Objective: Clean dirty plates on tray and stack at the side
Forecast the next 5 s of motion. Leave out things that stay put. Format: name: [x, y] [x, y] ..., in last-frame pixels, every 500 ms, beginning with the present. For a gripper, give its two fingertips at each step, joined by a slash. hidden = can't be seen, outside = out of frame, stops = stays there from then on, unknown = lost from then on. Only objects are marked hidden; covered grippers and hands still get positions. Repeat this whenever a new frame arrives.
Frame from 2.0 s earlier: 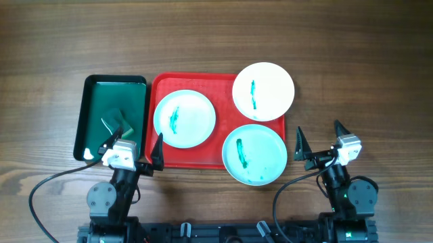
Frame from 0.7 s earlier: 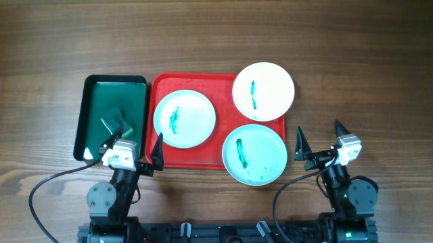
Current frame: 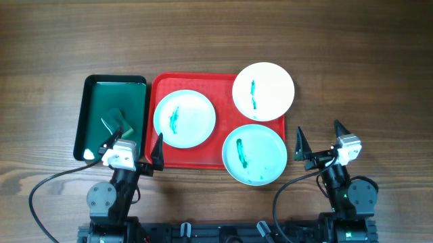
robot's left gripper: [123, 127]/[159, 133] [123, 127]/[159, 133] [123, 127]/[159, 133] [123, 130]/[158, 134] [120, 121]/[154, 119] [124, 127]/[157, 123] [115, 120]/[146, 107] [95, 127]/[125, 107] [98, 127]/[130, 107] [98, 134]/[130, 114] [95, 137]/[128, 116]
robot's right gripper: [299, 127]/[334, 121] [299, 128]/[334, 121] [299, 128]/[334, 121] [297, 127]/[331, 120] [292, 114]/[325, 105] [275, 94]/[298, 92] [260, 95]/[282, 92] [216, 100]/[230, 98] [209, 112]/[219, 111] [204, 113]/[214, 112] [199, 120]/[209, 118]

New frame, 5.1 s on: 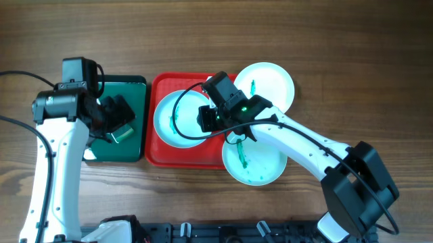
green and yellow sponge: [118, 126] [118, 126] [118, 126] [118, 126] [118, 126] [118, 126] [119, 127] [119, 129] [119, 127] [147, 117] [171, 128]
robot's left gripper: [94, 137]/[126, 117] [77, 142]/[106, 118] [86, 129]/[114, 108] [95, 126]/[120, 108] [102, 121]/[117, 109] [118, 120]/[126, 115] [112, 123]/[118, 119] [116, 132]/[125, 126] [117, 122]/[117, 122] [149, 108]/[149, 108] [170, 124]/[170, 124]
robot's right gripper: [199, 120]/[209, 118] [201, 125]/[209, 124] [209, 102]/[219, 101] [212, 111]/[215, 111] [213, 115]/[213, 115] [212, 115]/[212, 115] [212, 115]/[212, 115] [212, 115]/[212, 115] [210, 115]/[210, 115] [208, 117]/[208, 117] [208, 118]/[209, 118]

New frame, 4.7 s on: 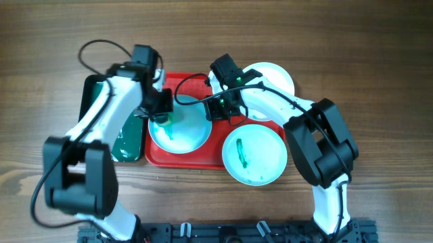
light blue plate: [180, 124] [181, 126] [181, 124] [183, 124] [184, 124] [183, 123] [183, 121] [196, 106] [198, 93] [191, 96] [206, 97]
green and yellow sponge: [163, 119] [177, 134] [165, 125] [186, 127] [184, 133] [176, 132] [164, 104] [117, 100] [107, 101] stops
robot's left gripper: [165, 113]/[165, 113] [184, 135]/[184, 135] [156, 117]/[156, 117] [191, 124]/[192, 124] [169, 116]/[169, 116] [186, 128]/[186, 128] [163, 97]/[163, 97] [109, 95]/[109, 95] [102, 94]/[103, 94] stops
robot's right gripper: [208, 118]/[208, 118] [209, 118]/[209, 118] [209, 117]/[209, 117] [213, 121]/[213, 121] [212, 119]/[212, 119] [212, 119]/[212, 119] [212, 118]/[213, 118] [230, 98]/[231, 98] [220, 94]/[220, 94] [214, 85]/[214, 85] [213, 101]/[213, 101]

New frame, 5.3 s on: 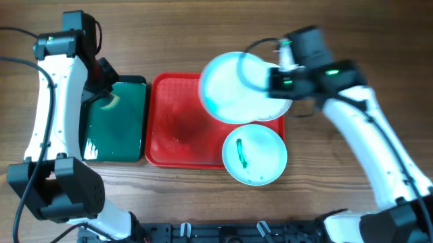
light blue plate: [237, 88] [324, 109] [327, 122] stops
mint green plate: [254, 155] [254, 155] [254, 155] [254, 155] [255, 154] [255, 154] [255, 154] [215, 135] [194, 121] stops
green and yellow sponge: [108, 101] [132, 99] [139, 98] [150, 97] [150, 97] [151, 97] [151, 97] [151, 97] [156, 98] [174, 107] [183, 127]
robot's left gripper: [105, 94]/[105, 94] [128, 92]/[128, 92] [136, 90]/[136, 90] [147, 88]/[147, 88] [148, 88]/[148, 88] [148, 88]/[148, 88] [148, 88]/[148, 88] [148, 88]/[148, 88] [149, 87]/[149, 87] [178, 105]/[178, 105] [180, 123]/[180, 123]
robot's right gripper: [276, 86]/[276, 86] [352, 124]/[352, 124] [349, 132]/[361, 143] [304, 135]/[319, 142] [282, 148]/[296, 152] [283, 151]/[292, 154] [285, 158]/[286, 158] [244, 131]/[244, 131] [221, 121]/[226, 122] [221, 120]/[221, 120] [221, 120]/[221, 120]

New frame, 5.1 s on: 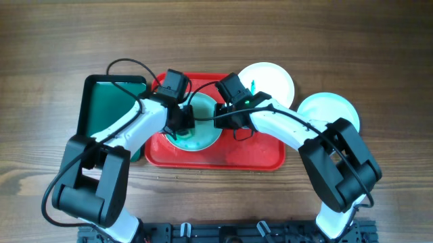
mint green plate: [193, 122] [193, 121] [190, 123] [188, 124] [187, 125] [188, 123] [189, 124] [190, 125] [191, 126] [188, 128] [184, 132]
green and yellow sponge: [185, 131] [184, 122] [181, 126] [179, 130] [180, 130] [192, 127] [199, 128] [202, 132] [206, 136] [193, 129] [184, 138]
robot's left gripper: [186, 126]/[186, 126] [182, 113]/[182, 113] [199, 127]/[199, 127] [172, 129]/[172, 129] [181, 124]/[181, 124] [204, 125]/[204, 125] [177, 116]/[178, 116] [187, 141]/[187, 141] [210, 132]/[210, 132] [186, 114]/[186, 114] [187, 142]/[187, 142]
robot's right gripper: [221, 120]/[221, 120] [222, 120]/[222, 120] [221, 121]/[221, 121] [217, 122]/[217, 122] [217, 122]/[217, 122] [218, 122]/[218, 122] [217, 122]/[217, 122] [217, 122]/[218, 122] [219, 123]/[219, 123] [216, 125]/[216, 125] [214, 126]/[214, 126]

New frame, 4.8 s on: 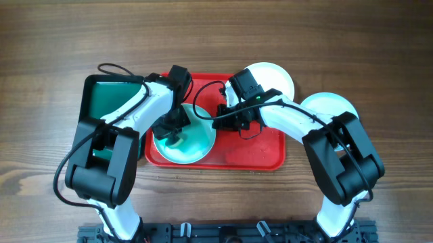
mint green plate: [185, 134] [184, 129] [183, 124] [183, 129] [183, 129] [184, 130] [183, 130] [206, 104] [204, 86] [213, 91] [223, 97]
green and yellow sponge: [174, 140] [198, 134] [174, 132] [198, 137] [189, 127] [177, 124] [160, 103] [132, 107] stops
robot's left gripper: [171, 135]/[171, 135] [201, 129]/[201, 129] [171, 128]/[171, 128] [200, 138]/[200, 138] [184, 123]/[185, 123] [176, 118]/[176, 118] [158, 96]/[158, 96] [129, 100]/[129, 100] stops
robot's right gripper: [214, 126]/[214, 126] [214, 125]/[214, 125] [213, 125]/[213, 125] [214, 125]/[214, 125] [214, 125]/[214, 125] [214, 127]/[215, 127] [212, 129]/[213, 129] [238, 99]/[239, 99] [229, 82]/[229, 82] [234, 82]/[234, 82] [262, 91]/[262, 91]

